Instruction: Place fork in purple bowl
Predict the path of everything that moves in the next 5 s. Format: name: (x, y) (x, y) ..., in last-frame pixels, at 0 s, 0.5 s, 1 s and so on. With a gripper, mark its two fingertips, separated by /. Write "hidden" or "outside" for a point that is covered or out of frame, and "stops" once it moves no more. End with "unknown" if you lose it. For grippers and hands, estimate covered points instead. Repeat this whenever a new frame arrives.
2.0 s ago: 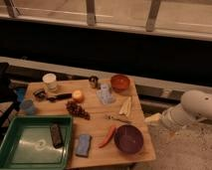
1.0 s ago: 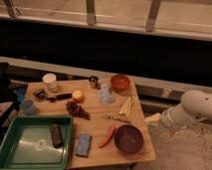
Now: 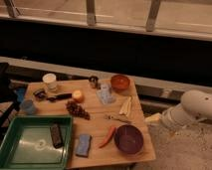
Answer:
robot's right gripper: (148, 122)/(170, 138) (147, 123)/(169, 137) (127, 119)/(150, 129) (115, 117)/(137, 123) (115, 116)/(138, 121) (114, 115)/(137, 117) (115, 112)/(136, 115) (114, 112)/(135, 114) (107, 112)/(128, 112) (101, 111)/(121, 112) (100, 112)/(121, 112)

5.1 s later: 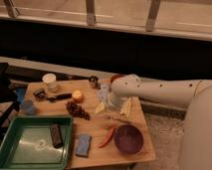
metal fork: (118, 119) (118, 119) (118, 119) (118, 119) (118, 119) (117, 119) (115, 120) (113, 121) (112, 122) (111, 121) (111, 119)
robot's right gripper: (99, 112)/(119, 112) (96, 114)/(116, 114) (93, 116)/(113, 115) (92, 117)/(112, 114) (94, 116)/(114, 114) (96, 117)/(116, 116) (99, 118)/(111, 117) (104, 117)/(106, 117) (104, 117)/(105, 117) (105, 112)/(106, 112) (107, 108)/(108, 108)

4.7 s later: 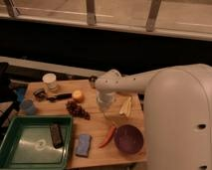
metal fork: (110, 120) (112, 118) (115, 113) (121, 107) (125, 106) (128, 107) (131, 108) (133, 113) (132, 120) (126, 129) (123, 134)
robot's right gripper: (105, 110)/(106, 110) (108, 107)/(109, 107) (113, 101)/(115, 101) (122, 95)/(123, 96) (128, 94)/(129, 95) (133, 94)/(135, 95) (135, 99)/(137, 100) (138, 104)/(139, 104) (136, 112)/(138, 113) (129, 123)/(131, 123) (124, 129)/(125, 129)

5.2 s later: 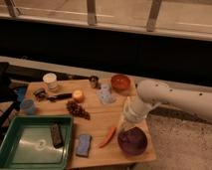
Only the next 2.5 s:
metal fork: (123, 134) (121, 130) (126, 132) (132, 134) (132, 137) (127, 139)
robot's right gripper: (123, 128)/(126, 129) (120, 122)/(124, 123) (129, 120)/(131, 120) (135, 126)/(137, 127) (131, 129)/(134, 130) (119, 124)/(134, 129)

